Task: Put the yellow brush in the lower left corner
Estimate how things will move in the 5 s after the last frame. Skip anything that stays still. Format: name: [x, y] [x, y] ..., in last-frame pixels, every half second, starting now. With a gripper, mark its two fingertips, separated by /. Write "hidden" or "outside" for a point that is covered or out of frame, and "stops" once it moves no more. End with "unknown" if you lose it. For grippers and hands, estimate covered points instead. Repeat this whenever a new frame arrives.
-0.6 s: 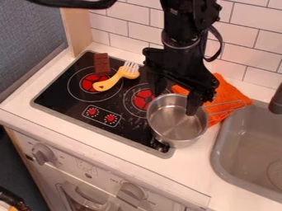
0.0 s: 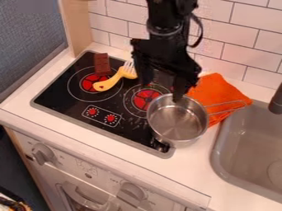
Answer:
yellow brush: [119, 76] [119, 76] [119, 76] [119, 76] [119, 76] [117, 78] [117, 78] [121, 77] [118, 73] [85, 69] [59, 78]
black robot gripper: [145, 85]/[177, 101] [135, 73]/[161, 90] [125, 62]/[146, 79] [118, 55]/[134, 72] [120, 70]/[135, 82] [118, 71]/[133, 83] [120, 71]/[133, 83] [124, 69]/[138, 81] [120, 62]/[137, 75] [84, 54]/[107, 67] [56, 64]/[79, 75]

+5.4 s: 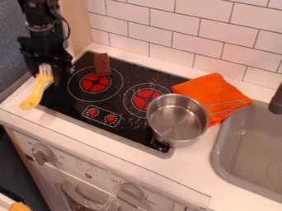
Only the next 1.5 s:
yellow brush: [40, 87] [43, 92] [45, 93] [46, 94]
black robot gripper: [36, 76]/[58, 85] [38, 84]/[60, 93] [38, 85]/[62, 94] [40, 78]/[65, 88]

